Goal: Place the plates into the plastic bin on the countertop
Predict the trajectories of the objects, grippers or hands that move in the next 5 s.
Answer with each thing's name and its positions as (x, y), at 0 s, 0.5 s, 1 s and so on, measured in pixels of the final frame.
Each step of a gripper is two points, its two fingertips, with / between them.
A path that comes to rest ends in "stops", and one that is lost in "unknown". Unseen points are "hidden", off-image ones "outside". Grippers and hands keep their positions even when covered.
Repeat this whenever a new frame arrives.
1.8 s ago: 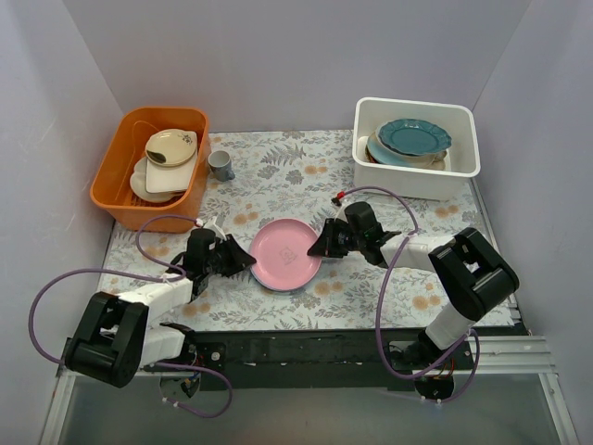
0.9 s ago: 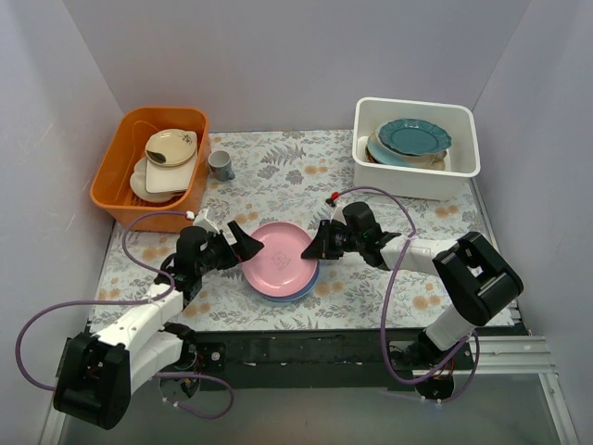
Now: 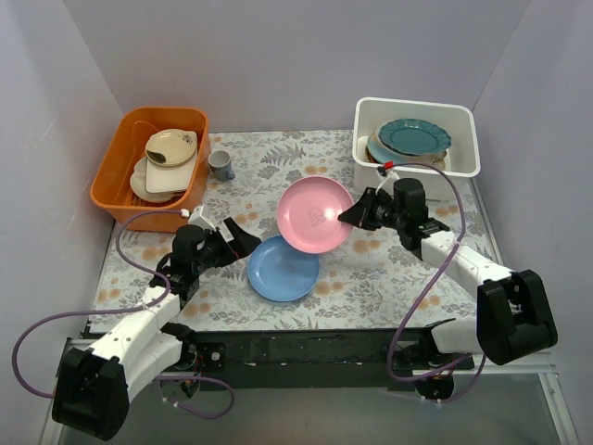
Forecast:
pink plate: (315, 214) (333, 191) (349, 179) (360, 155) (385, 135) (402, 125) (408, 128) (402, 135) (403, 133) stops
robot's right gripper: (340, 217)/(341, 217) (358, 195)/(358, 195) (374, 185)/(375, 185) (381, 167)/(381, 167) (406, 148)/(407, 148) (426, 134)/(427, 135) (431, 142)/(432, 142) (426, 144)/(435, 152) (432, 135)/(452, 148) (428, 144)/(449, 157) (395, 151)/(417, 159)

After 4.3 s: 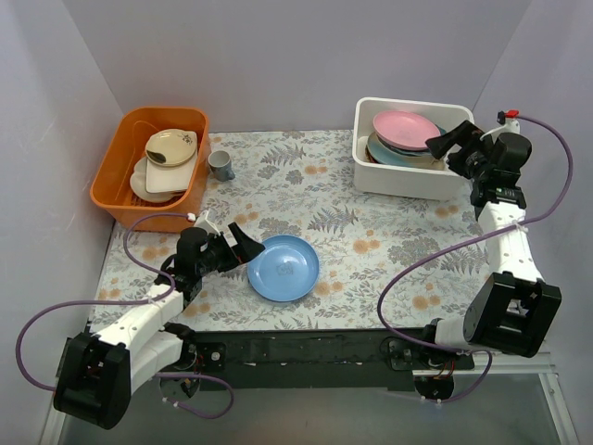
robot's left gripper: (242, 255)/(263, 246) (240, 258)/(262, 249) (236, 261)/(258, 251) (238, 269)/(256, 260) (242, 273)/(257, 265) (249, 271)/(254, 268) (251, 273)/(252, 272) (254, 271)/(255, 270) (258, 268)/(260, 267) (253, 269)/(265, 264) (243, 268)/(266, 259)
robot's right gripper: (429, 141)/(449, 153) (417, 148)/(438, 159) (360, 168)/(382, 172) (334, 215)/(355, 215) (317, 235)/(336, 234) (316, 251)/(334, 250) (313, 258)/(329, 259) (305, 262)/(318, 264) (307, 263)/(308, 263) stops

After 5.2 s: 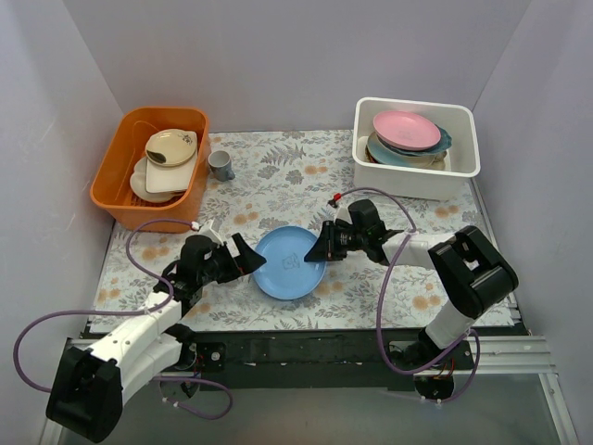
light blue plate: (289, 262) (302, 242) (324, 228) (339, 198) (357, 169) (378, 144) (397, 128) (411, 118) (413, 118) stops
robot's left gripper: (241, 268)/(265, 259) (240, 261)/(263, 253) (243, 258)/(265, 252) (248, 262)/(270, 254) (251, 261)/(273, 254) (251, 265)/(272, 258) (252, 266)/(273, 259) stops
robot's right gripper: (306, 258)/(307, 258) (319, 239)/(321, 239) (342, 227)/(344, 227) (356, 195)/(358, 195) (370, 172)/(372, 173) (396, 149)/(398, 150) (412, 144)/(414, 146) (427, 127)/(429, 128) (429, 126)/(430, 128) (428, 128)/(429, 130) (423, 129)/(430, 138)

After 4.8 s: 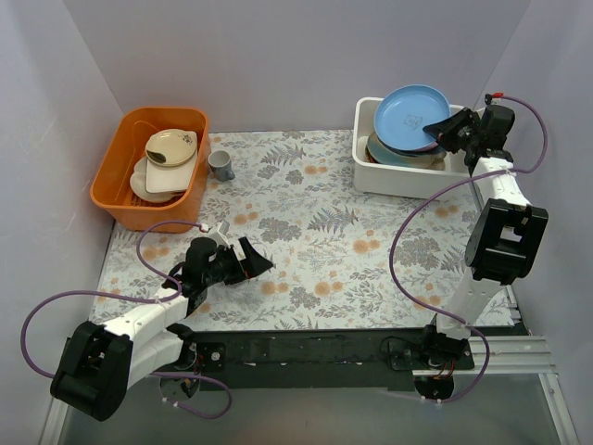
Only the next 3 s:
light blue plate: (412, 118) (419, 123) (423, 127) stops
robot's left gripper: (250, 270)/(272, 263) (250, 270)/(272, 263) (250, 270)/(272, 264) (250, 261)/(273, 255) (248, 246)/(272, 241) (244, 240)/(270, 234) (242, 245)/(268, 237)
robot's right gripper: (427, 129)/(428, 131) (420, 133)/(435, 147) (428, 128)/(448, 143) (401, 138)/(424, 148) (377, 171)/(403, 176) (378, 203)/(404, 208) (380, 232)/(406, 236)

